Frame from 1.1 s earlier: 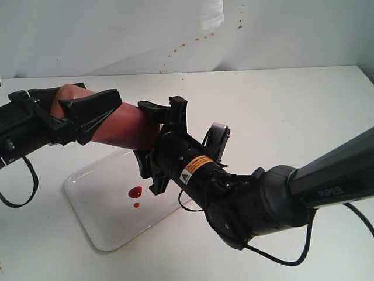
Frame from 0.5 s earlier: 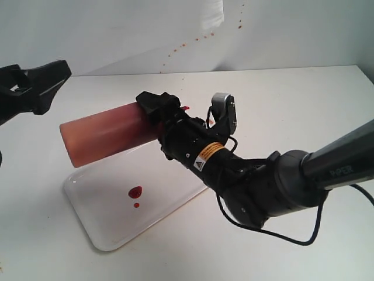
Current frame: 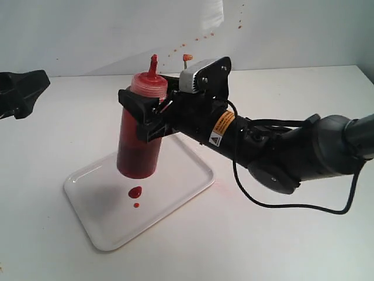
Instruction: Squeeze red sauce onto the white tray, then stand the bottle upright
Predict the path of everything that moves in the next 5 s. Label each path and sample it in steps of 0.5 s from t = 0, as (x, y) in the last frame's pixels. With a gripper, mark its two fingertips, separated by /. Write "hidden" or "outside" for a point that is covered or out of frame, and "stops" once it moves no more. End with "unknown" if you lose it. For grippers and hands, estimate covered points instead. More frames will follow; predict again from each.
red sauce squeeze bottle: (143, 124) (218, 112) (284, 133) (305, 137) (308, 140) (311, 143) stops
robot's left gripper: outside/(44, 79) (1, 97)/(48, 84) (3, 98)/(50, 86) (3, 98)/(50, 86) (3, 98)/(50, 86) (3, 98)/(50, 86) (3, 98)/(50, 86) (3, 98)/(50, 86) outside/(20, 36) outside outside
robot's right gripper: (123, 94)/(153, 80) (200, 86)/(237, 73) (265, 106)/(304, 97) (284, 109)/(323, 98) (290, 113)/(330, 106) (284, 110)/(337, 102) (295, 112)/(351, 107) (309, 81)/(371, 77) (364, 12)/outside outside outside

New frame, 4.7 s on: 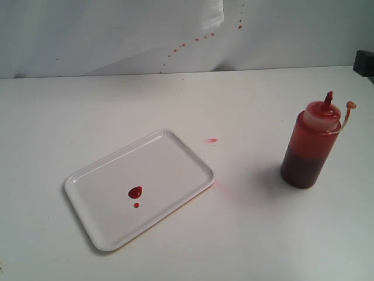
robot's right gripper: outside (345, 31)/(345, 31) (297, 135)/(297, 136) outside outside outside outside outside outside outside outside

